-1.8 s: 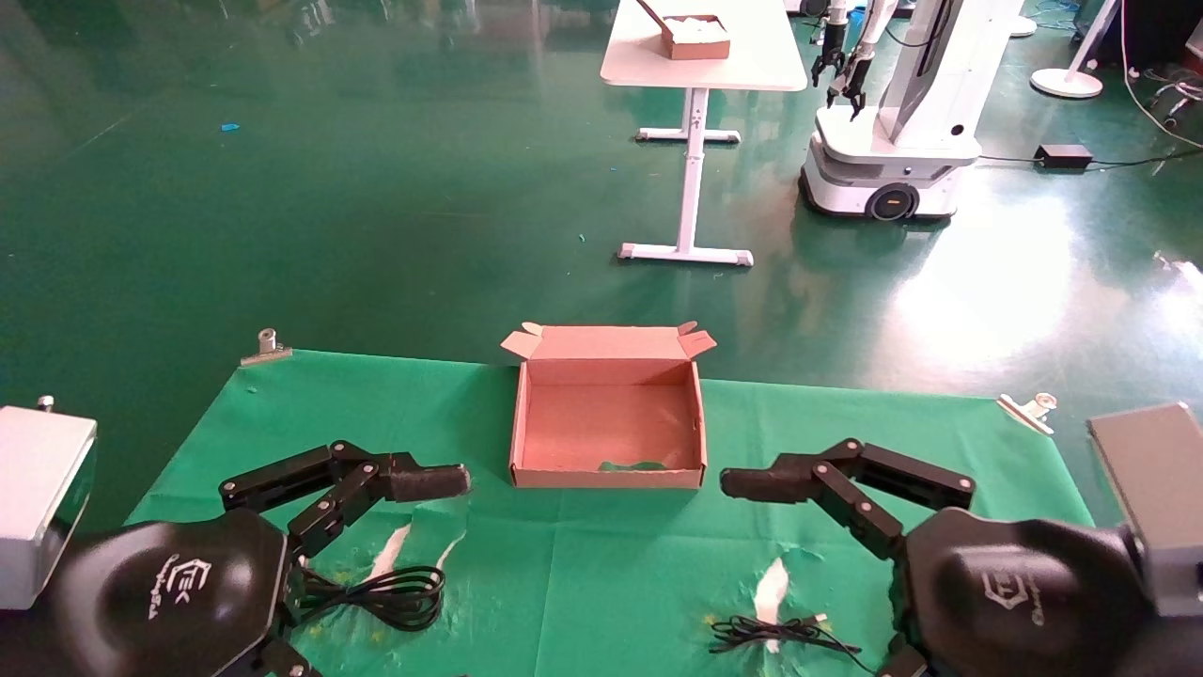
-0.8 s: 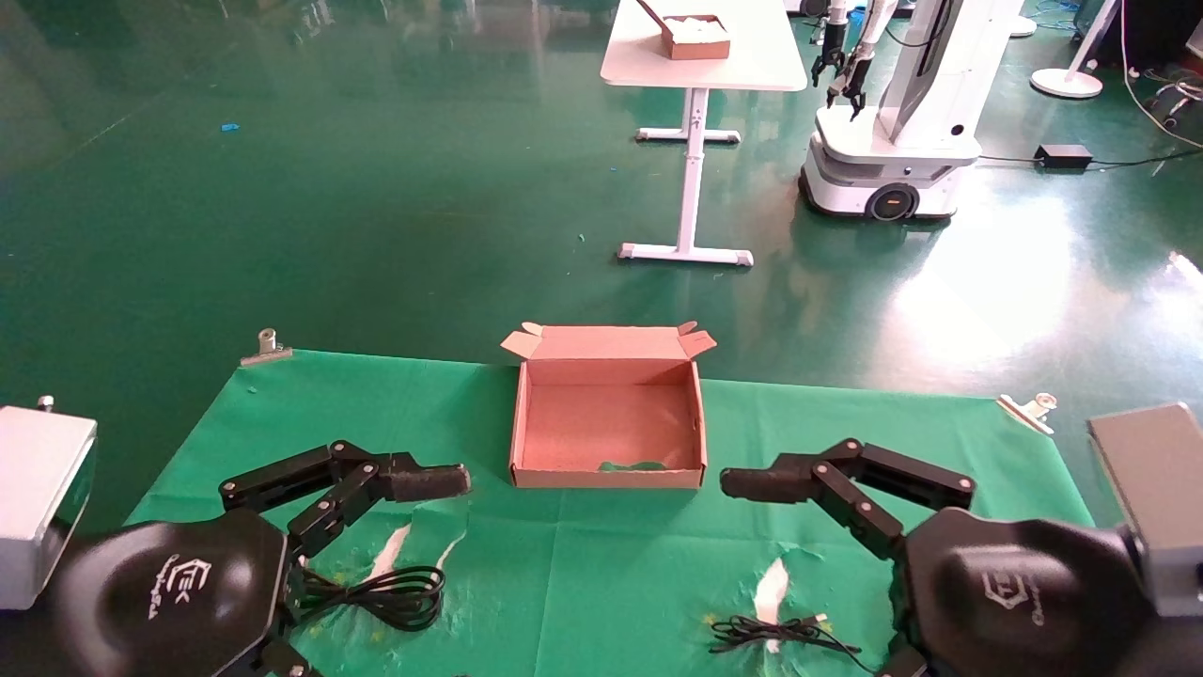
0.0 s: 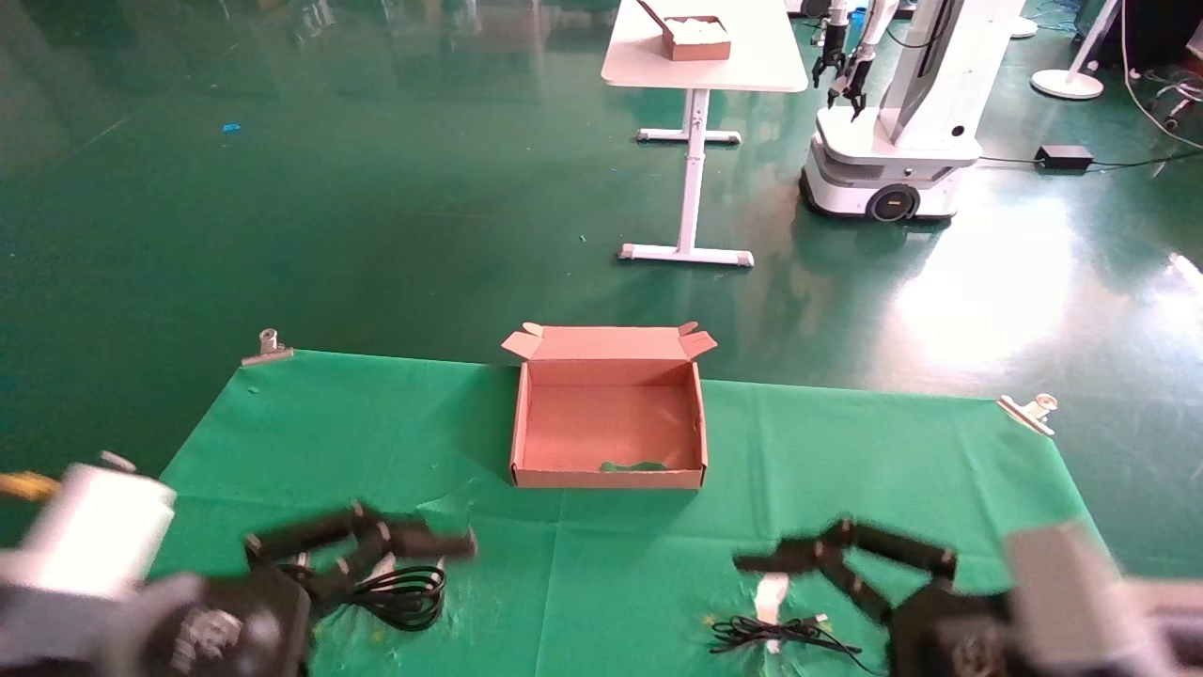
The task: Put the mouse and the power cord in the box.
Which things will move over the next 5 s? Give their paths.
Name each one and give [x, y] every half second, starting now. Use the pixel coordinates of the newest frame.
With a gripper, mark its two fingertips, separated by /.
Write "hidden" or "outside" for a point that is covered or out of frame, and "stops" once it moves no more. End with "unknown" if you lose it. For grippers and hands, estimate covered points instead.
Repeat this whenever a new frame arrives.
coiled black power cord: [344, 600] [344, 600] [344, 600] [344, 600] [344, 600] [344, 600] [344, 600] [344, 600] [345, 596] [345, 585] [344, 573]
robot's left gripper: outside/[464, 606] outside/[395, 621] outside/[361, 595] [341, 604]/[346, 530] [347, 608]/[351, 534] [348, 607]/[351, 534] [348, 607]/[351, 534] [348, 607]/[351, 534] [349, 603]/[352, 538] [353, 591]/[354, 550] [354, 578]/[355, 563]
robot's right gripper: outside/[750, 568] outside/[783, 624] outside/[779, 619] outside/[797, 622] outside/[807, 637] outside/[838, 635] [807, 641]/[812, 561] [782, 629]/[788, 555] [780, 625]/[786, 560] [777, 611]/[780, 573] [777, 598]/[777, 586]

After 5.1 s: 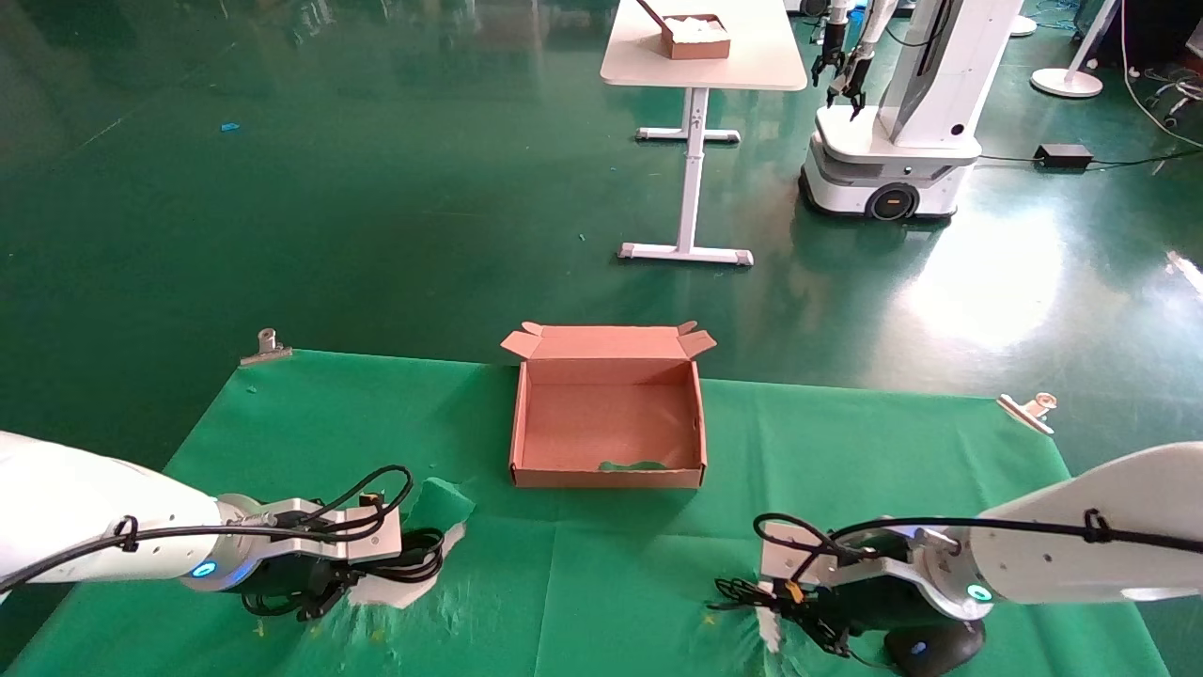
coiled black power cord: [344, 572] [352, 496] [566, 352] [570, 396] [591, 437] [596, 449] stops
black wired mouse: [904, 634] [891, 587] [835, 431] [913, 431] [883, 411] [800, 382] [653, 360] [627, 390] [633, 416] stops
robot's left gripper: [354, 576]/[355, 563] [385, 487]/[385, 477] [547, 379]/[546, 369] [575, 402]/[575, 392] [571, 402]/[571, 385] [454, 379]/[448, 340] [353, 414]/[345, 354] stops
robot's right gripper: [777, 596]/[777, 587] [786, 505]/[787, 499] [848, 373]/[850, 367] [905, 322]/[908, 317] [877, 310]/[879, 304] [799, 292]/[802, 286] [632, 271]/[633, 265] [586, 351]/[586, 345] [619, 368]/[619, 362] [617, 374]/[618, 356] [616, 406]/[621, 362]

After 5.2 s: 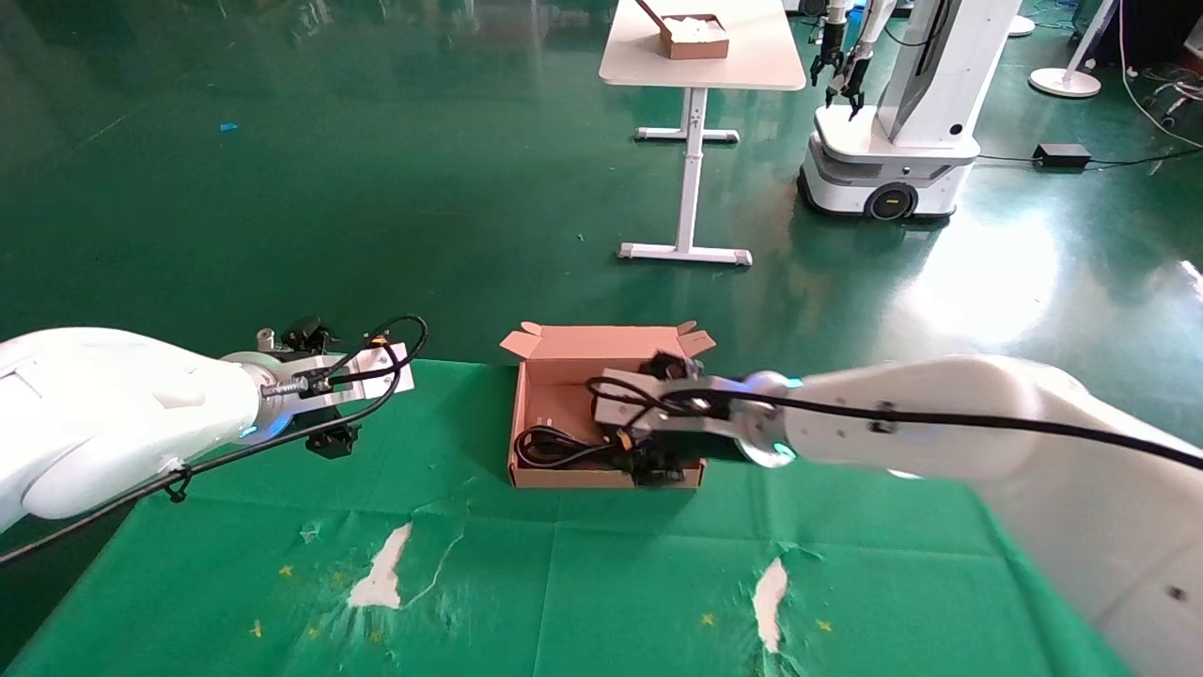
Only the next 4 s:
robot's left gripper: [347, 422]/[338, 355] [347, 422]/[338, 355] [367, 486]/[353, 420] [434, 600]/[414, 531] [501, 651]/[480, 570] [513, 657]/[499, 540] outside/[441, 501] [447, 675]/[447, 503] [453, 673]/[452, 505]
robot's right gripper: [613, 438]/[624, 383] [603, 497]/[631, 428] [617, 521]/[650, 441] [675, 571]/[701, 454] [733, 648]/[743, 485] stops

